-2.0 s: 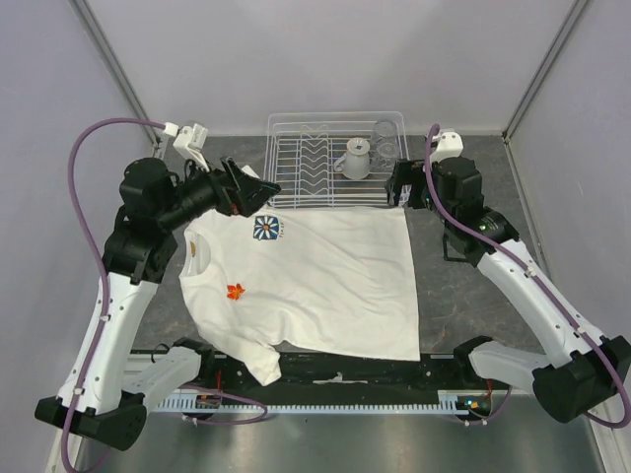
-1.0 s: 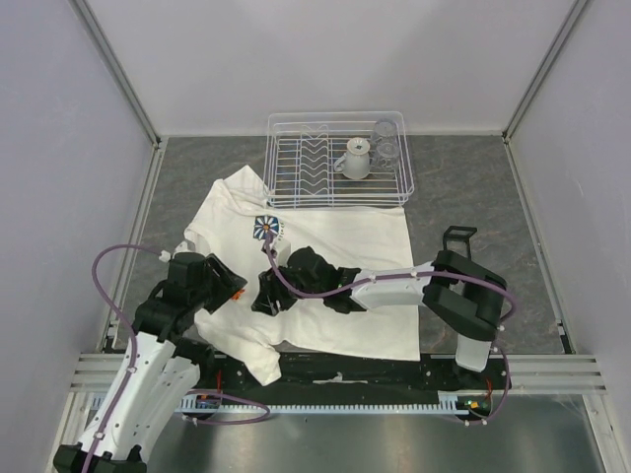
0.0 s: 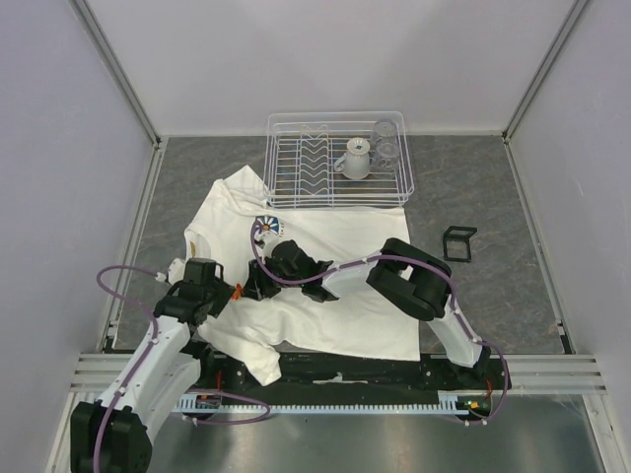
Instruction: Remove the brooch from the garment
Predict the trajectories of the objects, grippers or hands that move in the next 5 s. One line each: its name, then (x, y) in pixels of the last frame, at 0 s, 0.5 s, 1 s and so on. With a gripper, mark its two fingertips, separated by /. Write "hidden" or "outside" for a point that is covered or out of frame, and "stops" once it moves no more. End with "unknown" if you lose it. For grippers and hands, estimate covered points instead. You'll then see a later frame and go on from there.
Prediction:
robot's left gripper: (224, 300)/(231, 289) (225, 298)/(232, 285) (220, 304)/(232, 279) (210, 293)/(220, 272) (209, 298)/(218, 276) (210, 299)/(218, 276) (209, 298)/(217, 276) (207, 294)/(216, 273) (211, 287)/(218, 272) (222, 286)/(228, 275) (224, 287)/(230, 274)
robot's right gripper: (242, 294)/(250, 289) (242, 294)/(248, 289) (242, 295)/(249, 286) (242, 295)/(243, 293) (227, 298)/(230, 291) (226, 301)/(232, 289) (231, 292)/(235, 285) (229, 291)/(230, 289) (234, 282)/(239, 278) stops

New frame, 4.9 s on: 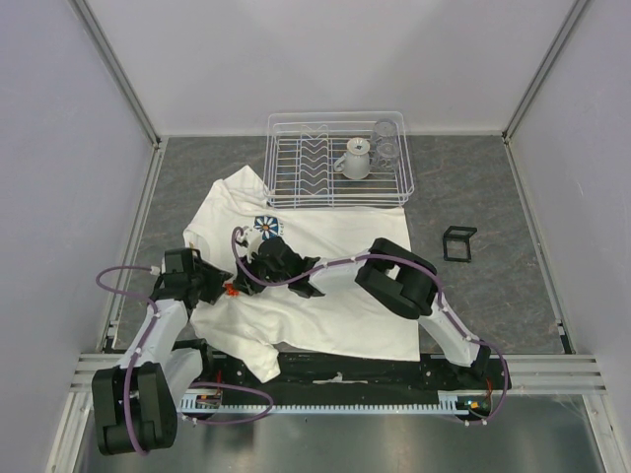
robot's left gripper: (224, 287)/(230, 274) (226, 285)/(233, 269) (232, 284)/(239, 269) (234, 282)/(241, 265) (233, 282)/(241, 265) (214, 287)/(225, 262) (223, 293)/(228, 274) (226, 295)/(230, 281) (228, 289)/(229, 286) stops
robot's right gripper: (233, 287)/(238, 282) (231, 287)/(237, 281) (234, 289)/(244, 280) (239, 294)/(246, 286) (243, 291)/(245, 288) (237, 294)/(237, 293) (238, 288)/(239, 287) (237, 289)/(238, 288) (236, 288)/(237, 287) (247, 271)/(258, 259) (239, 284)/(242, 282)

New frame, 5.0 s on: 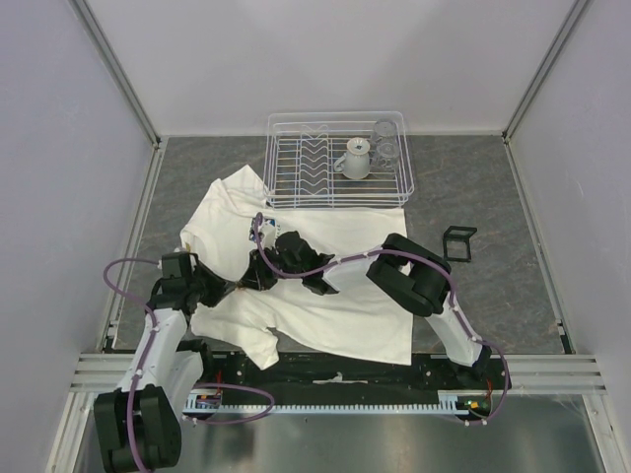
robot's left gripper: (233, 285)/(233, 285) (230, 288)/(232, 286) (226, 295)/(231, 286) (226, 295)/(230, 287) (225, 297)/(230, 287) (226, 298)/(230, 290) (226, 297)/(230, 289) (227, 294)/(228, 291) (227, 292)/(228, 291) (223, 296)/(228, 288) (225, 288)/(225, 288)

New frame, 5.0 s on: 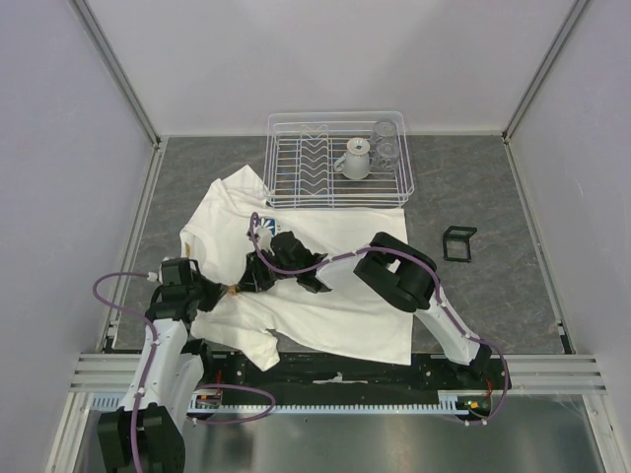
robot's left gripper: (224, 288)/(224, 288) (221, 295)/(225, 286) (218, 291)/(221, 287) (218, 301)/(221, 294) (221, 298)/(222, 295) (221, 295)/(221, 295) (219, 291)/(220, 291) (218, 293)/(218, 293) stops
robot's right gripper: (237, 290)/(240, 288) (236, 290)/(239, 288) (236, 290)/(239, 288) (236, 290)/(239, 288) (235, 290)/(238, 289) (231, 292)/(238, 287) (234, 287)/(240, 283) (223, 287)/(226, 285) (226, 291)/(227, 291) stops

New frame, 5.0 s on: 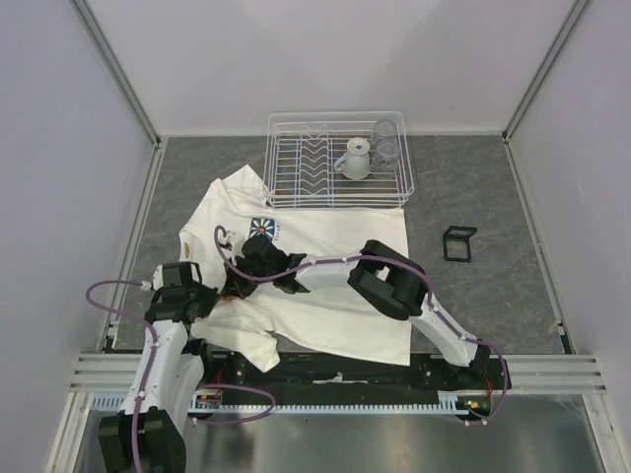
orange leaf brooch: (228, 297) (228, 295) (228, 296) (228, 298) (227, 297) (225, 297) (225, 295) hidden (218, 299) hidden (288, 242)
robot's left gripper: (217, 296)/(217, 296) (217, 293)/(217, 293) (218, 292)/(218, 292) (220, 294)/(220, 294) (219, 295)/(219, 295) (218, 293)/(218, 293) (216, 295)/(219, 288) (197, 272)/(209, 253) (206, 238)/(219, 226) (260, 252)/(270, 242) (275, 257)/(285, 243)
robot's right gripper: (225, 293)/(225, 293) (236, 289)/(236, 289) (246, 283)/(250, 278) (241, 312)/(248, 292) (232, 309)/(238, 288) (224, 307)/(228, 292) (229, 298)/(230, 296) (213, 304)/(213, 303) (240, 269)/(240, 268) (297, 251)/(298, 250) (290, 248)/(291, 247)

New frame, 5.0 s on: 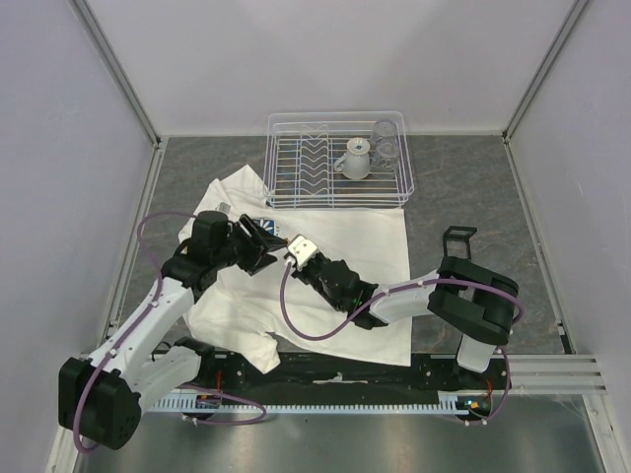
orange leaf brooch: (288, 242) hidden hidden (282, 254) (297, 267) (306, 279) stops
robot's left gripper: (276, 256)/(286, 242) (282, 250)/(288, 242) (285, 245)/(285, 245) (276, 249)/(276, 249) (293, 265)/(293, 265) (302, 277)/(302, 277) (303, 278)/(303, 278) (303, 278)/(303, 278) (295, 264)/(302, 270) (301, 252)/(307, 255) (302, 252)/(305, 257)
robot's right gripper: (290, 248)/(291, 247) (289, 249)/(290, 248) (287, 253)/(289, 251) (288, 253)/(307, 236) (311, 264)/(328, 251) (301, 272)/(310, 264) (307, 276)/(309, 273) stops

